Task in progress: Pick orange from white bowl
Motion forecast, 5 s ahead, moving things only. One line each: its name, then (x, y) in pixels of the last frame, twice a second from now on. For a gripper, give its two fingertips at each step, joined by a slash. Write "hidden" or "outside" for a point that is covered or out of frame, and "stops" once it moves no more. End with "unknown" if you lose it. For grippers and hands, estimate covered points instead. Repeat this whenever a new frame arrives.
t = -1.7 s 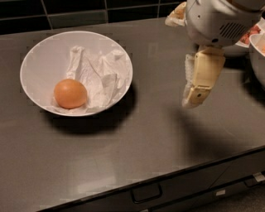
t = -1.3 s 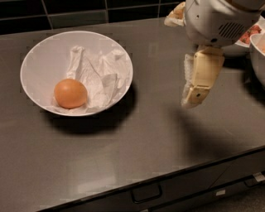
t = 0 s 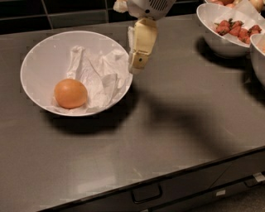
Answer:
robot gripper: (134, 71)/(117, 8) (128, 70)/(109, 8) (108, 68)/(87, 8) (103, 71)/(80, 14) (99, 75)/(73, 19) (91, 79)/(68, 28) (84, 80)/(66, 41) (80, 81)/(64, 50) (78, 84)/(62, 53) (77, 88)/(60, 56) (76, 92)/(60, 60)

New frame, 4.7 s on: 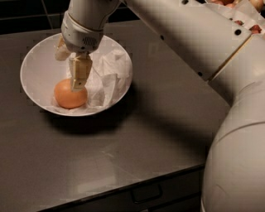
orange: (71, 94) (71, 94) (71, 94) (71, 94) (71, 94) (71, 94) (71, 94) (71, 93) (70, 92) (72, 90) (73, 88)
robot gripper: (77, 89)/(60, 58) (76, 93)/(60, 62) (76, 97)/(60, 66) (76, 101)/(60, 70) (77, 104)/(61, 73) (78, 107)/(63, 77) (77, 109)/(63, 79) (76, 106)/(64, 80) (75, 104)/(64, 80) (77, 103)/(66, 78) (79, 102)/(67, 76)

